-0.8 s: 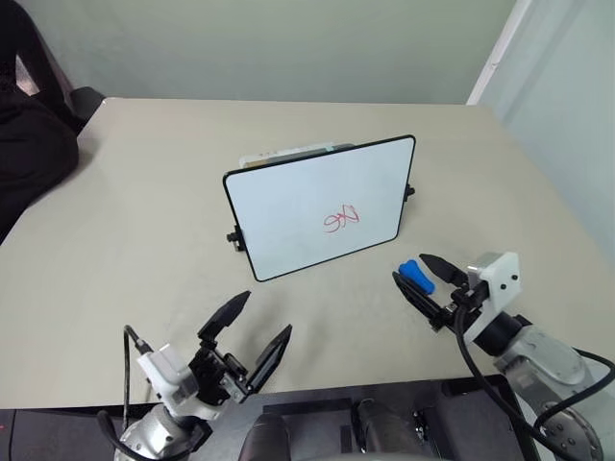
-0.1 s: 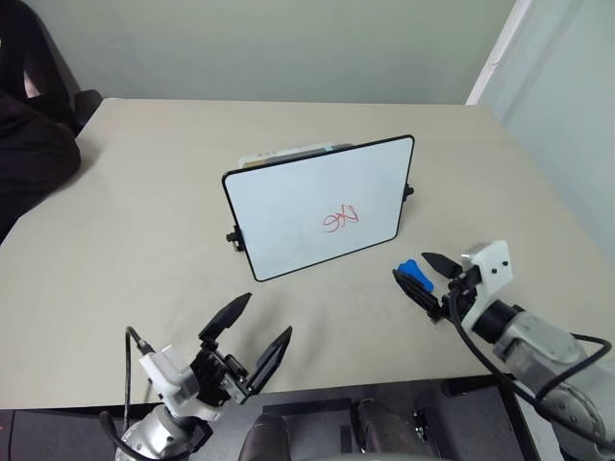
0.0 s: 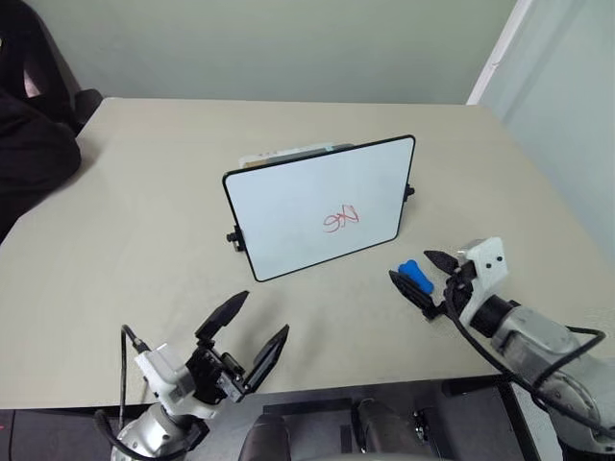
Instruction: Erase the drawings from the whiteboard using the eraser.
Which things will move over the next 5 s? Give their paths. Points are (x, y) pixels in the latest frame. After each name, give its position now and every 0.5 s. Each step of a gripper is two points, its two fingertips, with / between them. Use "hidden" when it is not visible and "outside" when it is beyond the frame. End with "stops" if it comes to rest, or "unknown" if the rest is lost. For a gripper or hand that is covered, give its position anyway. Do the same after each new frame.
blue eraser: (416, 277) (417, 277) (419, 277) (402, 245) (378, 213) (372, 216) (366, 219) (362, 221) (360, 230) (347, 215) (345, 226)
left gripper: (249, 291)/(288, 325) (246, 289)/(286, 322) (243, 287)/(283, 319) (244, 287)/(284, 319) (243, 288)/(284, 319) (241, 287)/(282, 318) stops
right gripper: (389, 271)/(424, 252) (395, 276)/(426, 258) (401, 281)/(428, 265) (391, 250)/(411, 240) (367, 220)/(386, 210) (361, 221)/(380, 211) (356, 223)/(373, 213) (353, 226)/(369, 214) (351, 235)/(367, 224) (337, 220)/(355, 210) (335, 231)/(352, 221)

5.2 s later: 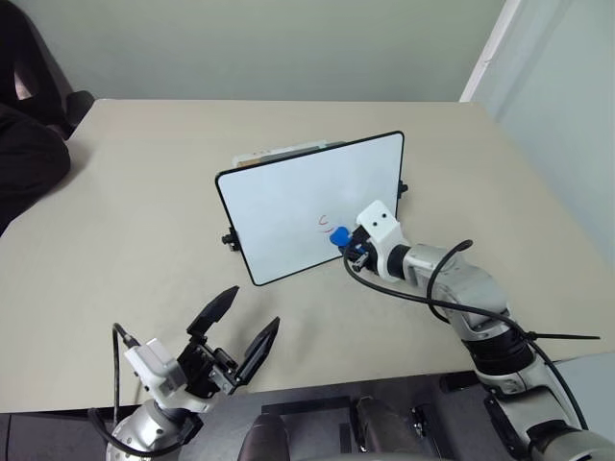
blue eraser: (349, 242) (347, 208) (340, 221) (333, 223) (330, 216) (335, 239) (333, 240) (329, 226) (349, 244) (333, 207) (405, 255)
right gripper: (339, 247)/(356, 236) (337, 214)/(355, 204) (330, 227)/(347, 216) (324, 229)/(341, 219) (320, 223)/(337, 211) (326, 246)/(341, 234) (325, 245)/(340, 234) (320, 232)/(336, 220) (341, 250)/(356, 238) (325, 214)/(341, 203) (394, 260)/(413, 251)

